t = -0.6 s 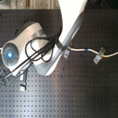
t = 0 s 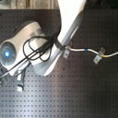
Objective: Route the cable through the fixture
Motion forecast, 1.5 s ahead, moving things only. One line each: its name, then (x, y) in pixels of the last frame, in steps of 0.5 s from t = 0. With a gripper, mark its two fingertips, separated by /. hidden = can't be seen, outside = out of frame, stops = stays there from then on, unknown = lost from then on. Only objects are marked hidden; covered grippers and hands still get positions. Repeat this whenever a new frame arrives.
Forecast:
robot's right gripper: (32, 58)/(32, 57) (32, 57)/(33, 56) (33, 55)/(34, 55) (33, 54)/(34, 54)

